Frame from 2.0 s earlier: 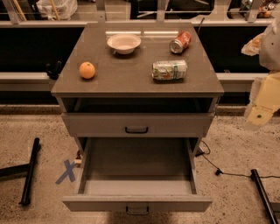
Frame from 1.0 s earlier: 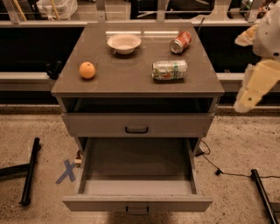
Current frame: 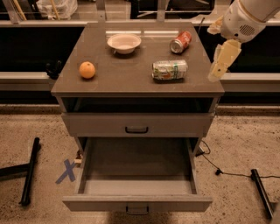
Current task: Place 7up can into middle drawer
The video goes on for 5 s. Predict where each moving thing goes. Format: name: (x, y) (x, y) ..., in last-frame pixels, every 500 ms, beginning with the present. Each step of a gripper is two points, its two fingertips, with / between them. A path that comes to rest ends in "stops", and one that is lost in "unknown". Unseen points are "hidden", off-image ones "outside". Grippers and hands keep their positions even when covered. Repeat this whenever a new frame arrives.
silver and green 7up can: (169, 70) (169, 70) (169, 70) (169, 70) (169, 70) (169, 71) (167, 72) (165, 66) (166, 65) (168, 66) (170, 80)
robot gripper: (213, 79)/(210, 31) (203, 80)/(201, 34) (193, 80)/(192, 38) (185, 81)/(183, 42) (180, 81)/(177, 48) (175, 80)/(171, 56) (171, 79)/(168, 63) (169, 74)/(166, 57) (171, 73)/(166, 55) (173, 75)/(168, 55) (175, 89)/(170, 69)

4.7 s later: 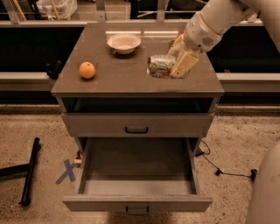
silver and green 7up can: (168, 67) (171, 86) (173, 106) (173, 122) (169, 134) (166, 143) (162, 151) (159, 156) (157, 162) (157, 165) (156, 168)
robot gripper: (174, 76)/(169, 56) (176, 95)/(171, 75) (177, 114)/(173, 95) (177, 131)/(173, 112) (173, 142)/(170, 124) (169, 151)/(168, 135) (165, 157)/(164, 143) (161, 162)/(160, 149) (159, 168)/(158, 155) (158, 171)/(158, 158) (156, 174)/(157, 162)

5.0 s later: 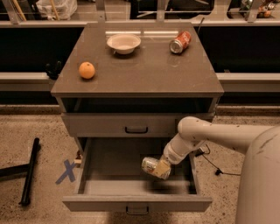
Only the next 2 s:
silver and green 7up can: (156, 168) (156, 169) (155, 171) (155, 172) (155, 174)
robot gripper: (156, 174)/(157, 162) (155, 175)/(157, 164) (155, 177)/(158, 164) (157, 180)/(160, 165) (158, 183)/(163, 165)

